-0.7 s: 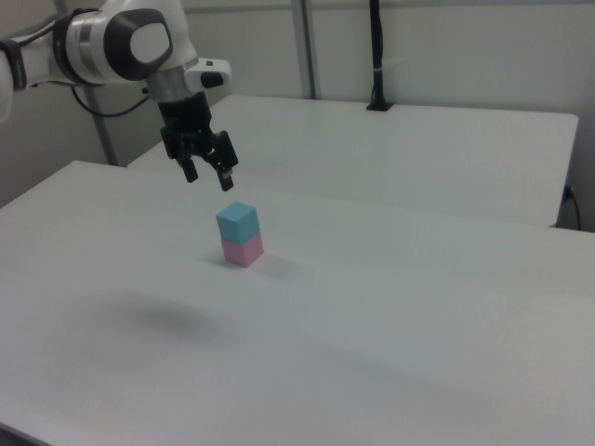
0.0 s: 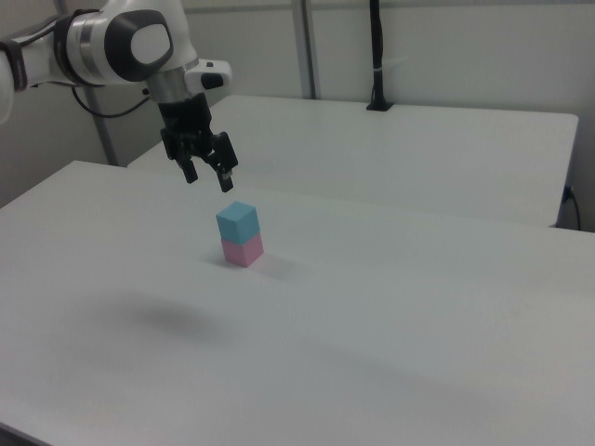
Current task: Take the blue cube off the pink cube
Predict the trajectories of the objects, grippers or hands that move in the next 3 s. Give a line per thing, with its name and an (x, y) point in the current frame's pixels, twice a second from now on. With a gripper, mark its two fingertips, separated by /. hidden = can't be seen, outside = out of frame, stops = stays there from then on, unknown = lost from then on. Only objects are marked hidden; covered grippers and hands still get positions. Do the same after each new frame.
blue cube: (238, 223) (238, 223) (245, 226) (274, 238) (303, 249) (323, 258) (324, 260)
gripper: (226, 189)/(194, 181) (235, 201)/(204, 190) (240, 224)/(213, 213) (244, 226)/(225, 219) (287, 231)/(270, 225) (334, 260)/(305, 251) (287, 211)/(256, 203)

